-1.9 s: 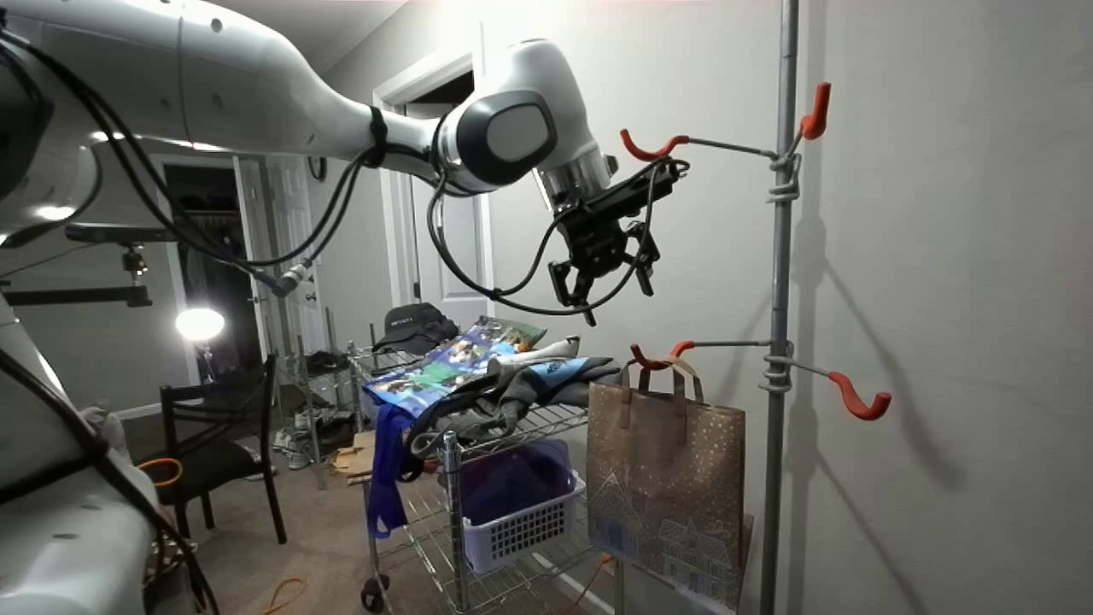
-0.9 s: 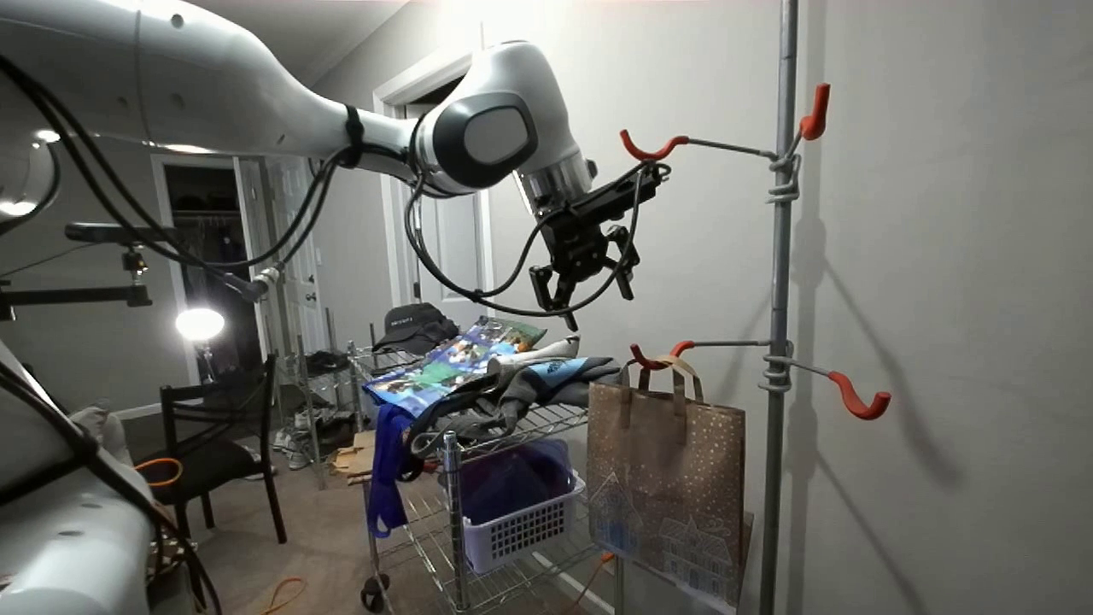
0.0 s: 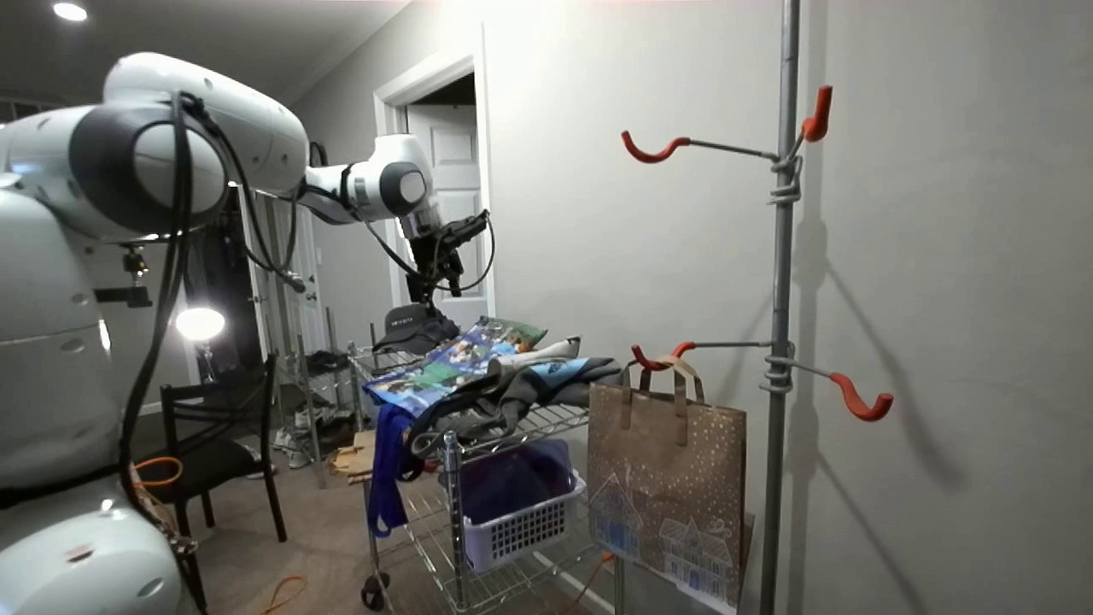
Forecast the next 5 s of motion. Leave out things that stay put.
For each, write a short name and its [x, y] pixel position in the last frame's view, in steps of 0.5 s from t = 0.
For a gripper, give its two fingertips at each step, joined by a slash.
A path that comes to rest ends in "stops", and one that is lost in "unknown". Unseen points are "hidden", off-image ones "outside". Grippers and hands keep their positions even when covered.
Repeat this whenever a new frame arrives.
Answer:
gripper: [457, 296]/[433, 315] [447, 324]/[427, 335] [449, 316]/[432, 327] [444, 308]/[428, 322] [410, 303]/[397, 323] [391, 348]/[377, 372] [385, 407]/[370, 434] [365, 453]/[351, 480] [362, 461]/[349, 487] [362, 463]/[350, 490] [367, 483]/[366, 507]

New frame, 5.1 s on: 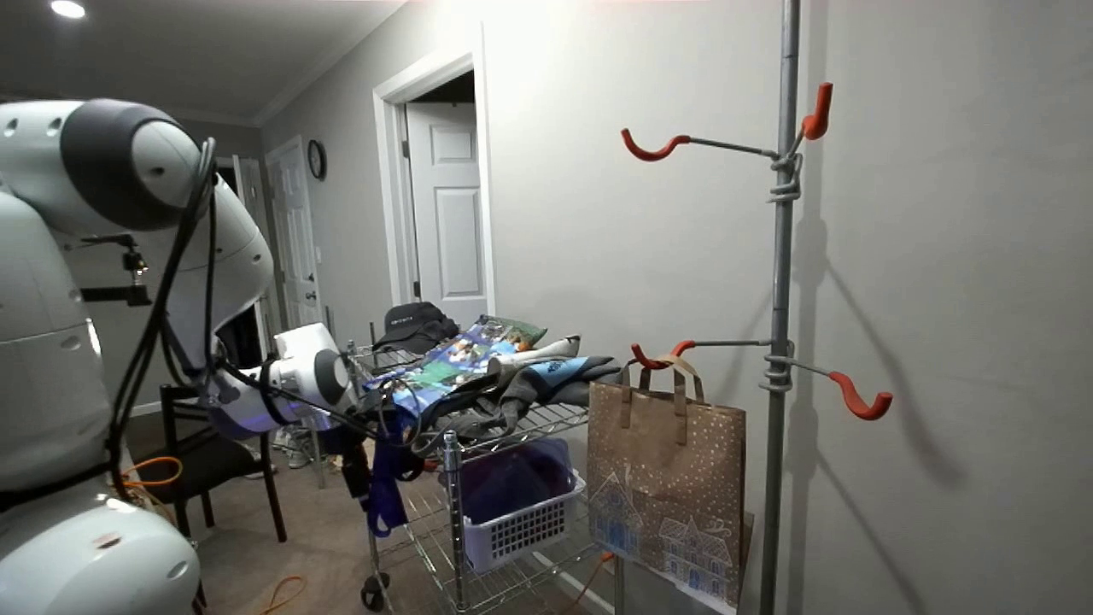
gripper: [368, 484]/[369, 508] [373, 481]/[385, 498] [380, 490]/[391, 496] [386, 493]/[388, 494] [385, 484]/[385, 484] [349, 448]/[350, 448] [337, 386]/[337, 387] [363, 341]/[363, 341] [416, 312]/[416, 313] [449, 300]/[450, 301] [451, 335]/[450, 346]

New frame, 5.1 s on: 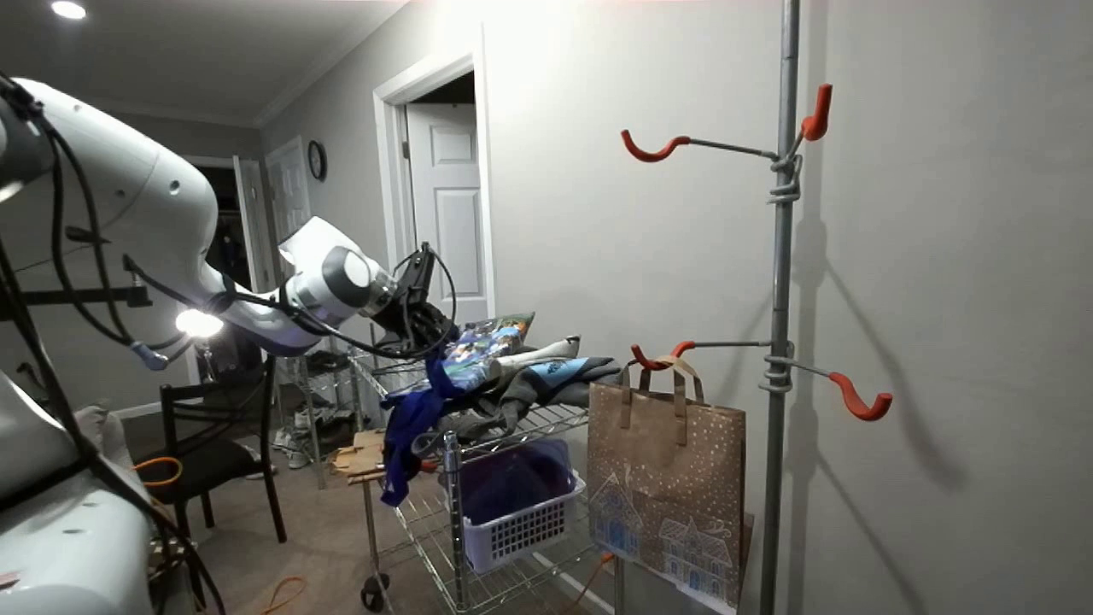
blue printed tote bag: [453, 369] [453, 371] [453, 371] [452, 370] [448, 367] [436, 361] [415, 341] [380, 320] [335, 309] [307, 309] [379, 307]
gripper: [446, 342]/[444, 356] [413, 370]/[400, 396] [412, 364]/[396, 392] [408, 371]/[401, 387] [394, 352]/[394, 354] [389, 314]/[389, 315] [361, 252]/[361, 253] [326, 192]/[325, 193] [302, 154]/[302, 155] [306, 120]/[306, 121] [369, 102]/[369, 103]

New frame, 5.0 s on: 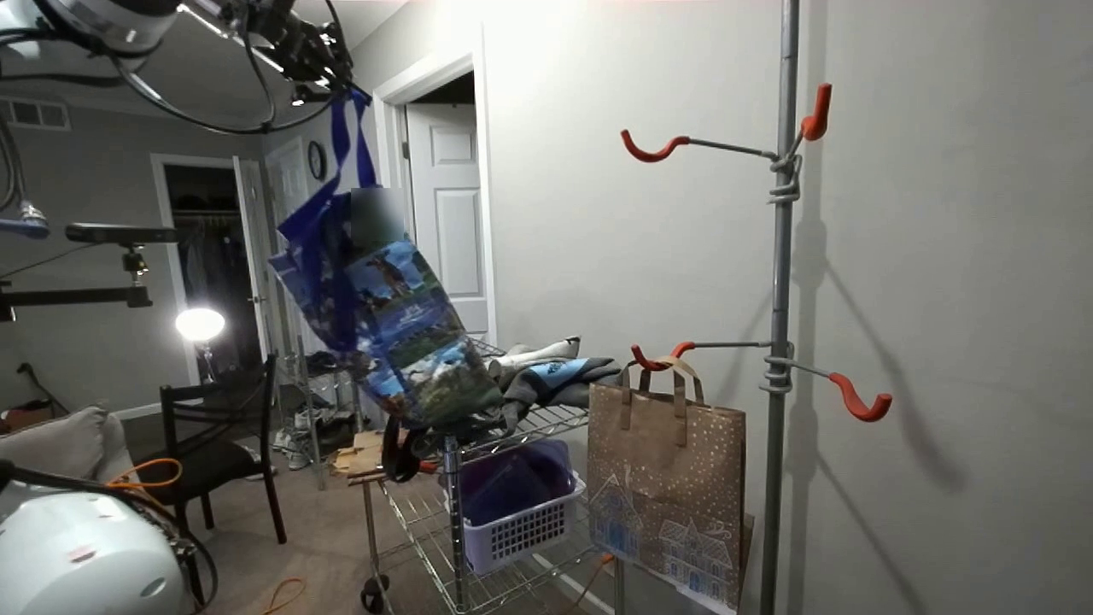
blue printed tote bag: [379, 307] [402, 305] [441, 364] [489, 454] [513, 517] [518, 559] [564, 566] [631, 557] [701, 550] [782, 550] [824, 564]
gripper: [369, 102]/[369, 103] [425, 81]/[424, 82] [439, 83]/[438, 85] [492, 190]/[492, 191] [538, 300]/[537, 301] [552, 343]/[550, 344] [551, 342]/[550, 342] [602, 310]/[601, 311] [734, 312]/[732, 313] [825, 312]/[823, 314] [878, 303]/[876, 304]

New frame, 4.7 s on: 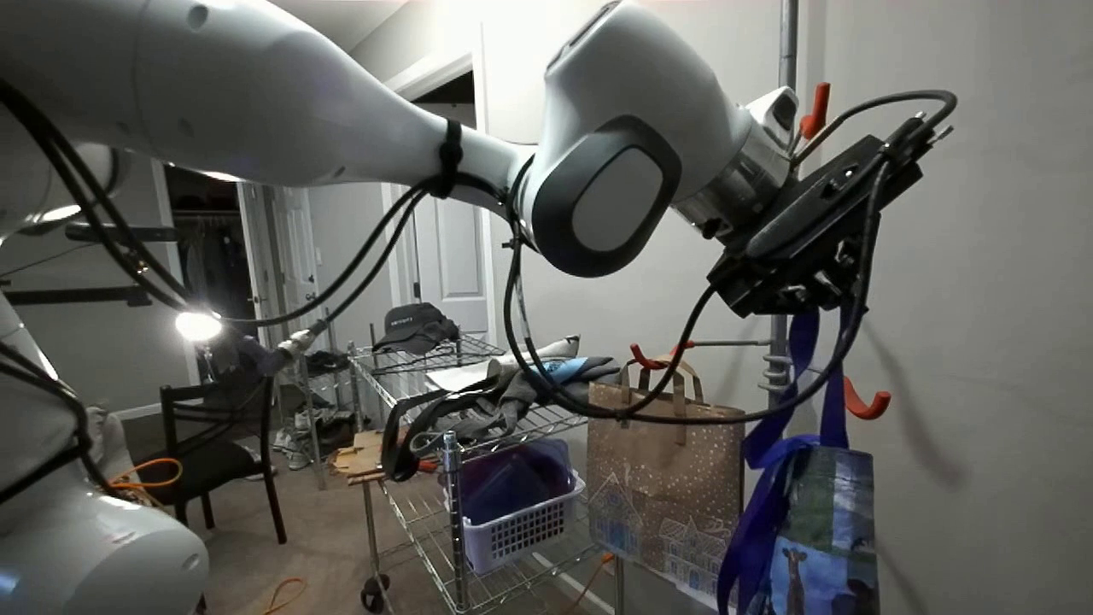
blue printed tote bag: [804, 569] [841, 559] [851, 563] [849, 581] [882, 577] [892, 569] [865, 555] [872, 556] [885, 556] [877, 543] [921, 540]
gripper: [856, 311]/[855, 312] [893, 293]/[891, 294] [884, 308]/[882, 308] [877, 342]/[875, 343] [922, 340]/[920, 341] [930, 333]/[928, 334] [893, 321]/[892, 321] [910, 337]/[908, 338] [901, 328]/[900, 329] [898, 317]/[897, 318] [924, 311]/[923, 312]

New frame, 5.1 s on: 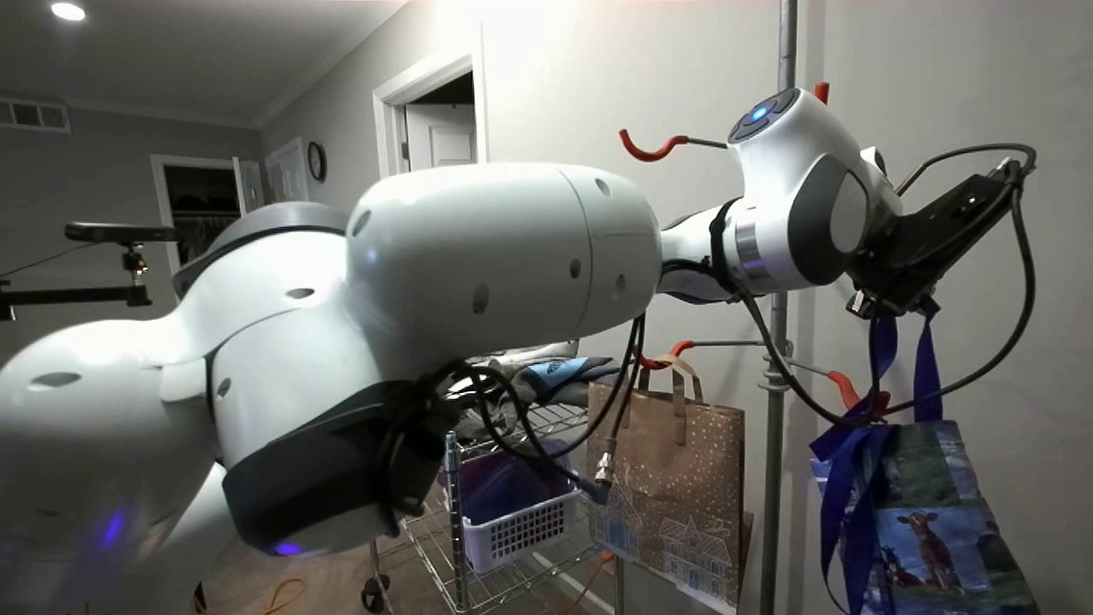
blue printed tote bag: [927, 540] [923, 525] [939, 509] [893, 547] [846, 585] [818, 610] [828, 612] [792, 604] [829, 613] stops
gripper: [928, 310]/[927, 310] [920, 305]/[919, 306] [881, 277]/[879, 278] [846, 229]/[829, 248] [840, 210]/[801, 256] [797, 199]/[754, 255] [741, 182]/[696, 238] [699, 180]/[656, 237] [658, 181]/[621, 240] [623, 193]/[588, 250] [564, 234]/[532, 285]

